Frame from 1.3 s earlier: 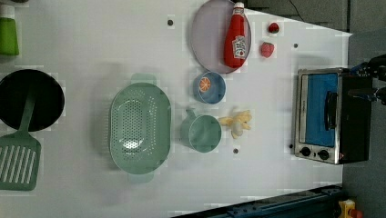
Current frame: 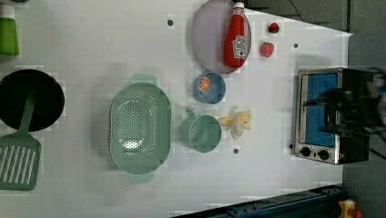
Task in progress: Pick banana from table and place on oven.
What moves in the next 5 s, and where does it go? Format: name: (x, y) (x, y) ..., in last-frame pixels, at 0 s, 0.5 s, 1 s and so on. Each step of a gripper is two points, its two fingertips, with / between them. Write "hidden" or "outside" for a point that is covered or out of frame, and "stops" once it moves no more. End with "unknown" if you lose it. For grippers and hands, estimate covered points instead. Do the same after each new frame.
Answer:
peeled yellow toy banana: (237, 122) (237, 122) (237, 122) (237, 121) (241, 113) (274, 104) (328, 98) (380, 94) (375, 101) (370, 108) (366, 115)
black robot gripper: (302, 104)/(319, 129) (262, 110)/(278, 130) (241, 109)/(255, 128) (227, 118)/(237, 131) (229, 116)/(235, 123) (261, 108)/(266, 115) (317, 99)/(321, 107) (374, 89)/(376, 99) (368, 97)/(374, 109) (363, 105)/(371, 119) (359, 113)/(372, 129)

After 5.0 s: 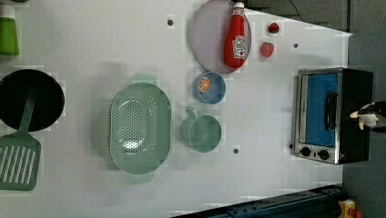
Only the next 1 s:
black robot gripper: (357, 113)/(369, 128) outside (361, 84)/(379, 113)

